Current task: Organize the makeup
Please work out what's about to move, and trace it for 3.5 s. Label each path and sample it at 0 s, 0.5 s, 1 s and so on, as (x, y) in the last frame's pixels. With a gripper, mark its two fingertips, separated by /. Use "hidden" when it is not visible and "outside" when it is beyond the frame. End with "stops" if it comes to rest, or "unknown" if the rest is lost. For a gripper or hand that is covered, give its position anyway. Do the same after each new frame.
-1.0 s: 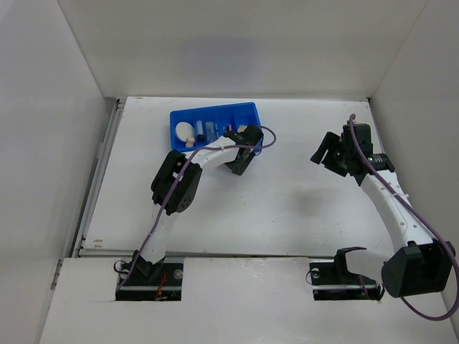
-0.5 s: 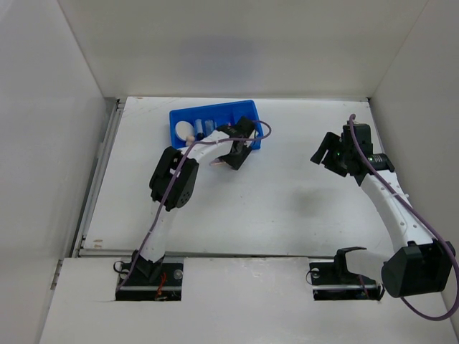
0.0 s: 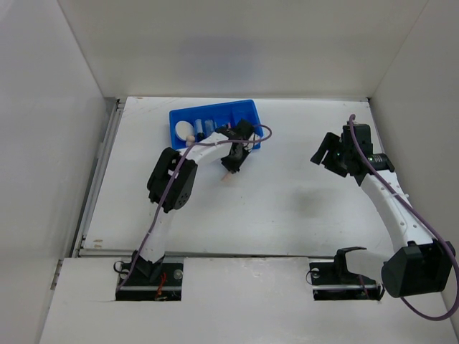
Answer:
pink makeup stick: (231, 172) (240, 146) (230, 130) (228, 128) (231, 128) (232, 128) hidden (232, 128)
robot's left gripper: (231, 170)/(234, 172) (238, 146)/(241, 147) (227, 117)/(231, 116) (224, 121)/(227, 120) (215, 124)/(237, 119) (215, 124)/(242, 123) (229, 138)/(257, 143) (186, 155)/(218, 157)
robot's right gripper: (312, 159)/(328, 166) (312, 159)/(328, 166) (313, 159)/(328, 166) (316, 158)/(331, 166) (317, 156)/(333, 165) (310, 133)/(333, 146) (309, 131)/(333, 144) (313, 147)/(337, 160)

